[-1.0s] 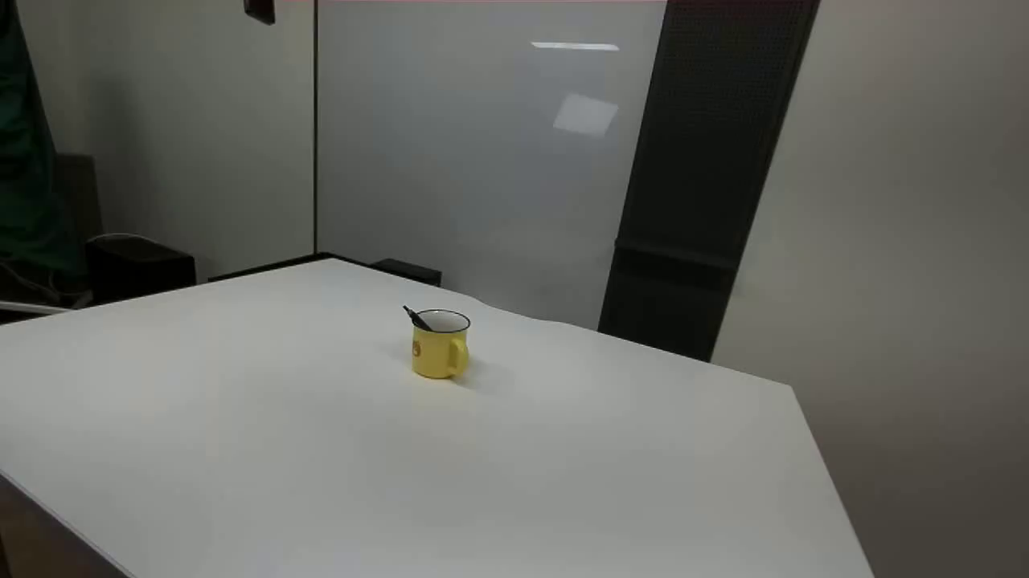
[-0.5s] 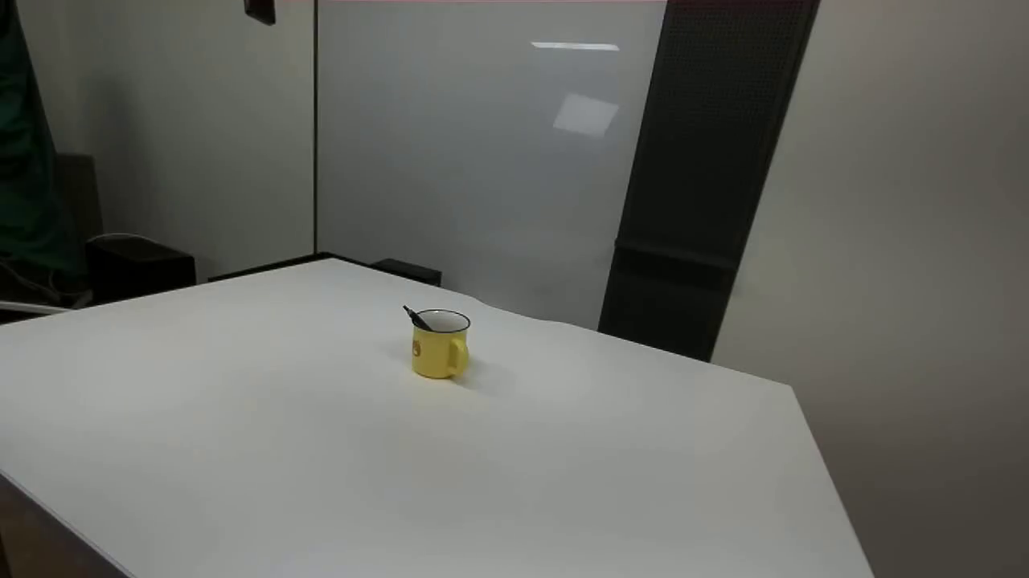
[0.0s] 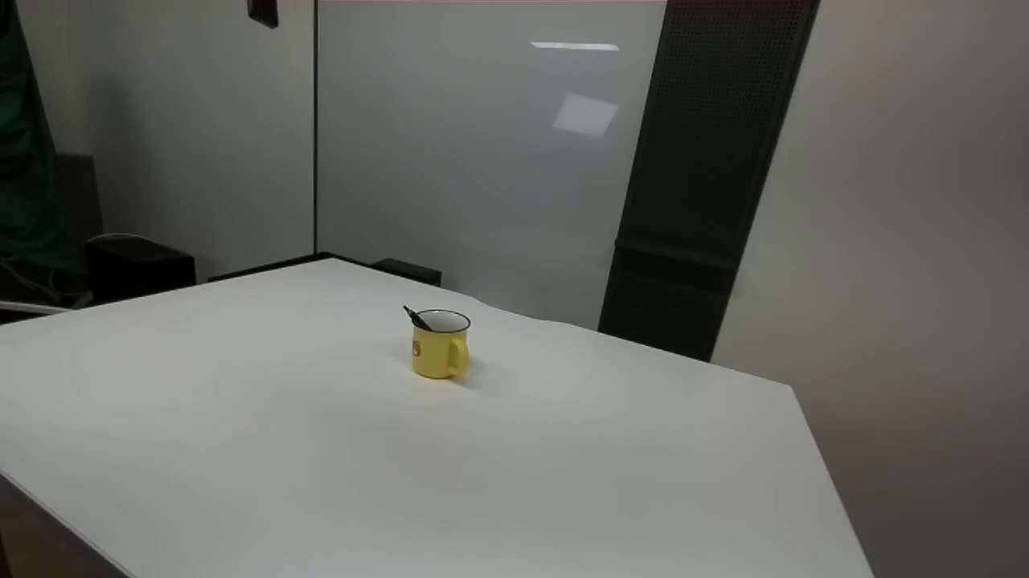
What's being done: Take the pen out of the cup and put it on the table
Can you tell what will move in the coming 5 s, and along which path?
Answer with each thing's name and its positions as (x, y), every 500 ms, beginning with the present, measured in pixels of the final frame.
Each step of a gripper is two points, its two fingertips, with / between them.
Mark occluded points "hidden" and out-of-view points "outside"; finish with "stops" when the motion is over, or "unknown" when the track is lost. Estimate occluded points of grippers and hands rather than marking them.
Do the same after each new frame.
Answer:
gripper: outside/(272, 21) (417, 107)/(352, 117) (444, 192)/(390, 187) (445, 197)/(391, 192) (432, 229)/(379, 227) (425, 260)/(375, 258) (425, 274)/(376, 270) (434, 298)/(385, 294) (430, 311)/(382, 308) (433, 308)/(387, 305) (429, 319)/(403, 317)

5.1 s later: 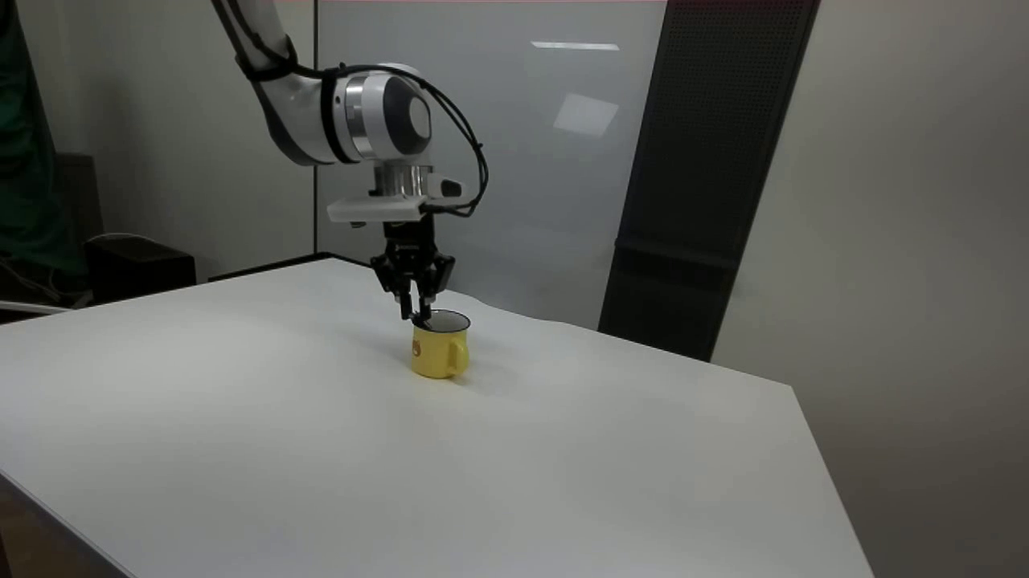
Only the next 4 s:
black pen: (428, 332) (432, 325) (425, 304) (405, 268) (391, 260) (385, 286) (363, 308) (365, 321) (360, 320)
gripper: (426, 319)/(407, 318) (422, 315)/(413, 314) (424, 281)/(415, 281) (395, 236)/(385, 237) (391, 230)/(381, 231) (387, 266)/(376, 267) (367, 294)/(356, 294) (369, 308)/(358, 307) (368, 310)/(357, 308)

